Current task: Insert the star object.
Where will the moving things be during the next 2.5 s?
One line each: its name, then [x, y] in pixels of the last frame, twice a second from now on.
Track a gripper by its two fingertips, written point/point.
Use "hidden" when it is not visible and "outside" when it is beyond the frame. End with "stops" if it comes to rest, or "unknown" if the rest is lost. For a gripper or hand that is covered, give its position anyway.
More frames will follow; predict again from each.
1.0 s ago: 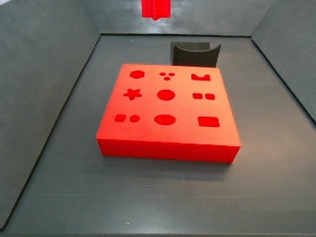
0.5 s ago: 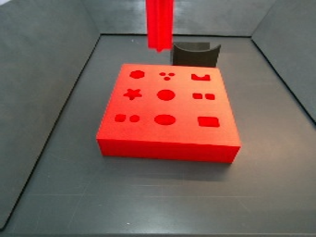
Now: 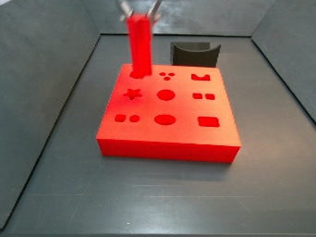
red star peg: [140, 46] [136, 61] [135, 68] [134, 75] [136, 83] [144, 91]
red block with shaped holes: [168, 113] [168, 113] [169, 113] [170, 113] [173, 114] [182, 118]
robot gripper: [130, 25]/[150, 24] [125, 40]/[144, 38] [125, 48]/[143, 47] [125, 57]/[143, 56] [128, 67]/[145, 67] [136, 81]/[152, 81]

